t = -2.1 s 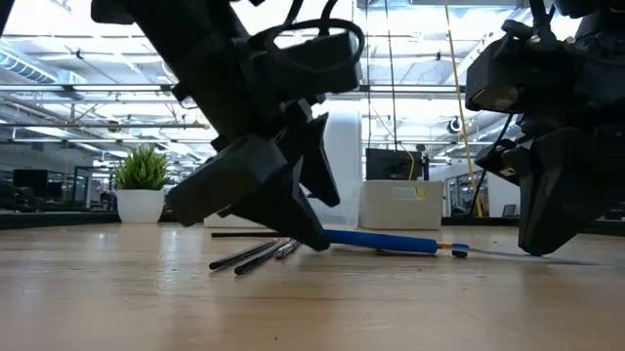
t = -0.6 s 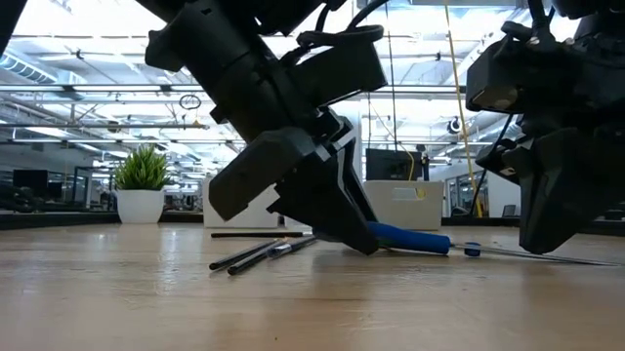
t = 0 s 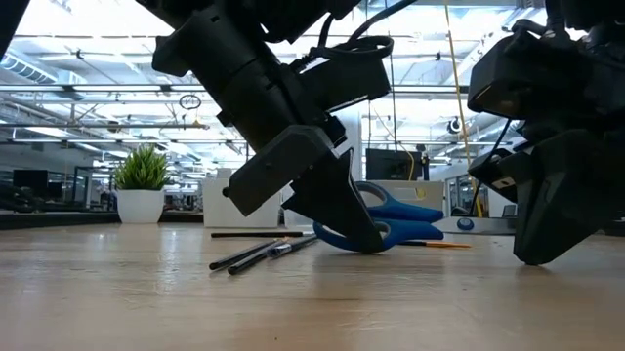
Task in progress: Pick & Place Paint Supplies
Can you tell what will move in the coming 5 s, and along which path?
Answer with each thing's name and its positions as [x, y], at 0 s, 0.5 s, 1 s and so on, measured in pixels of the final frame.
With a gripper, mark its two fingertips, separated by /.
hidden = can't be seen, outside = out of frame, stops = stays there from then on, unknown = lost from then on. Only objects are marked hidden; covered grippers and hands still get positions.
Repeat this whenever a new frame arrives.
blue-handled scissors: [449, 220] [449, 219] [448, 218] [439, 195] [416, 107] [401, 131] [389, 151] hidden hidden hidden hidden
robot's left gripper: [344, 277]/[344, 277] [343, 275]/[343, 275] [348, 268]/[348, 268] [358, 245]/[358, 246] [345, 8]/[345, 7] [295, 60]/[295, 59] [293, 86]/[293, 85] [292, 91]/[292, 89] [291, 95]/[291, 93] [291, 96]/[291, 94] [284, 117]/[284, 115]
robot's right gripper: [539, 262]/[539, 262] [457, 148]/[456, 149] [412, 209]/[409, 227] [419, 222]/[418, 224] [386, 84]/[385, 88] [361, 96]/[362, 98] [375, 154]/[375, 155] [380, 177]/[381, 179] [379, 177]/[383, 181] [358, 107]/[358, 115] [350, 111]/[348, 115]

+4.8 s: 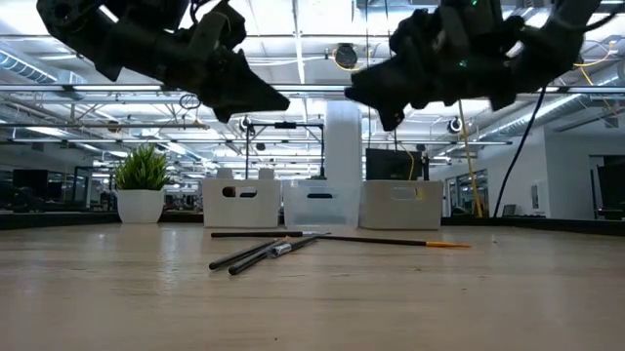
black paintbrush with orange tip: [394, 242] [394, 242] [394, 242] [394, 242] [394, 242] [398, 243] [396, 242] [387, 240] [381, 238] [372, 237] [367, 237]
robot's left gripper: [289, 100]/[289, 98] [285, 114]/[286, 112] [279, 127]/[280, 125] [279, 127]/[280, 125] [279, 128]/[279, 126] [279, 128]/[279, 126] [278, 128]/[279, 126] [278, 128]/[279, 126] [278, 128]/[279, 126] [278, 127]/[279, 125] [300, 192]/[301, 195]
robot's right gripper: [346, 68]/[341, 79] [330, 151]/[330, 152] [376, 200]/[375, 200] [433, 225]/[433, 225] [437, 232]/[437, 232] [448, 234]/[448, 234] [457, 234]/[457, 234] [444, 233]/[444, 233] [436, 226]/[436, 226] [457, 254]/[457, 254] [454, 254]/[454, 254]

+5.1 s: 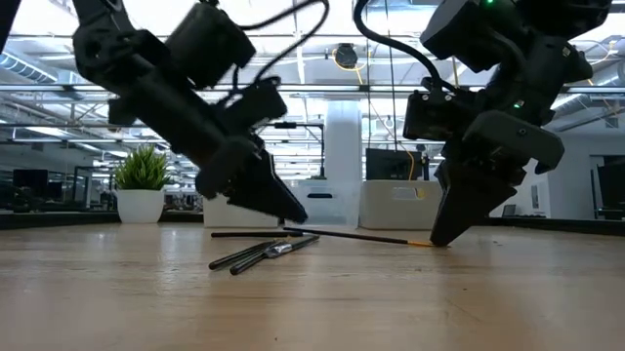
black paintbrush with orange tip: [366, 237] [366, 237] [367, 238] [313, 145] [311, 118] hidden hidden hidden hidden hidden hidden
robot's left gripper: [306, 205]/[307, 210] [300, 234]/[299, 239] [295, 242]/[294, 242] [307, 162]/[307, 162] [296, 114]/[297, 113] [316, 148]/[317, 148] [312, 166]/[321, 162] [314, 133]/[323, 126] [271, 163]/[281, 162] [268, 233]/[279, 236] [290, 238]/[299, 239]
robot's right gripper: [454, 255]/[454, 255] [457, 256]/[457, 256] [457, 256]/[457, 256] [417, 119]/[417, 119] [398, 68]/[398, 68] [399, 73]/[399, 73] [398, 72]/[398, 72] [399, 76]/[399, 76] [378, 108]/[378, 108] [347, 152]/[347, 152] [343, 170]/[343, 170]

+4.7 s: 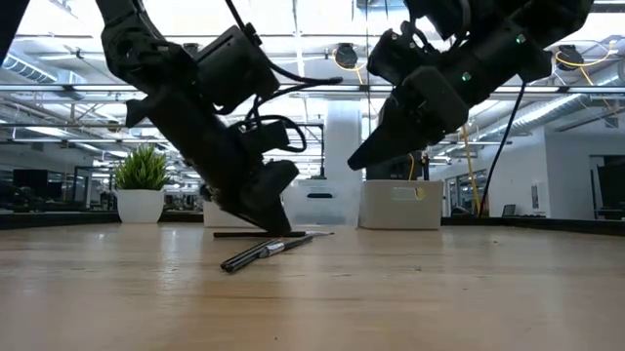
fine black paintbrush with silver ferrule: [273, 235] [280, 235] [286, 236] [290, 237] [292, 238] [291, 238] [293, 237] [294, 236] stops
thick black paintbrush with silver ferrule: [285, 247] [300, 247] [315, 248] [327, 248] [334, 249] stops
thin black paintbrush: [250, 253] [248, 253] [247, 253] [242, 253] [236, 253] stops
robot's left gripper: [275, 237]/[285, 240] [294, 239]/[302, 239] [294, 239]/[301, 240] [295, 239]/[302, 240] [295, 238]/[302, 239] [297, 237]/[304, 238] [297, 237]/[304, 238] [297, 236]/[304, 237] [299, 218]/[305, 218] [259, 205]/[259, 208] [252, 220]/[253, 224]
robot's right gripper: [347, 156]/[347, 156] [334, 184]/[334, 184] [331, 217]/[331, 217] [345, 233]/[345, 233] [330, 216]/[330, 216] [342, 231]/[342, 231] [337, 222]/[337, 222] [340, 225]/[340, 225] [357, 241]/[357, 241] [361, 244]/[361, 244] [361, 245]/[361, 245]

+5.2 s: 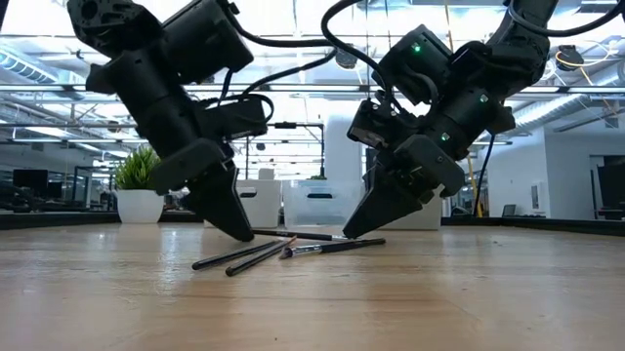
fine black paintbrush with silver ferrule: [299, 235] [298, 236] [300, 214] [304, 178] [307, 148] [309, 144] [309, 143] [309, 143] [309, 137] [309, 119] [314, 124]
black paintbrush with copper ferrule: [262, 255] [262, 255] [258, 257] [253, 260] [248, 262] stops
robot's left gripper: [253, 233]/[253, 238] [248, 248]/[248, 249] [247, 240]/[247, 240] [262, 160]/[262, 160] [270, 154]/[270, 154] [273, 150]/[273, 150] [274, 150]/[274, 150] [273, 150]/[273, 150] [274, 139]/[274, 139] [274, 76]/[274, 74] [284, 39]/[284, 38]
robot's right gripper: [361, 245]/[361, 245] [361, 245]/[361, 245] [357, 203]/[357, 203] [372, 138]/[372, 138] [377, 96]/[367, 115] [350, 113]/[344, 128] [342, 127]/[340, 133] [341, 127]/[341, 128] [340, 128]/[340, 128] [339, 127]/[339, 127] [327, 131]/[328, 131]

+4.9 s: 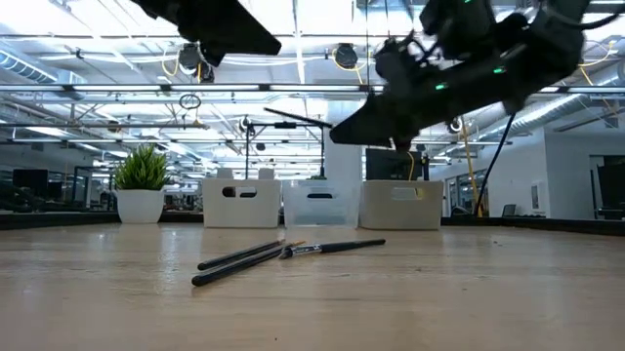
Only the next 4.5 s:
fine black paintbrush with silver ferrule: [311, 121] [329, 136] hidden hidden hidden hidden hidden hidden hidden hidden
thick black paintbrush with silver ferrule: [333, 248] [333, 248] [333, 248] [333, 248] [333, 248] [333, 248] [333, 248] [346, 247] [341, 243] [344, 239]
thin black paintbrush: [241, 254] [241, 254] [241, 254] [241, 254] [242, 254] [244, 254] [246, 253] [249, 245] stops
black paintbrush with copper ferrule: [248, 262] [248, 262] [248, 262] [248, 262] [250, 262] [261, 262] [272, 262] [297, 257] stops
robot's left gripper: [280, 43]/[280, 41] [285, 51]/[286, 49] [286, 50]/[286, 48] [284, 53]/[285, 52] [293, 98]/[294, 96] [282, 149]/[281, 145] [237, 271]/[235, 269] [284, 261]/[284, 259] [286, 194]/[286, 192] [299, 195]/[300, 194]
robot's right gripper: [328, 127]/[328, 127] [341, 146]/[341, 146] [335, 145]/[341, 148] [302, 101]/[306, 115] [357, 121]/[342, 140] [345, 128]/[325, 147] [330, 146]/[317, 159] [356, 240]/[344, 242] [311, 240]/[309, 240] [289, 150]/[289, 150]

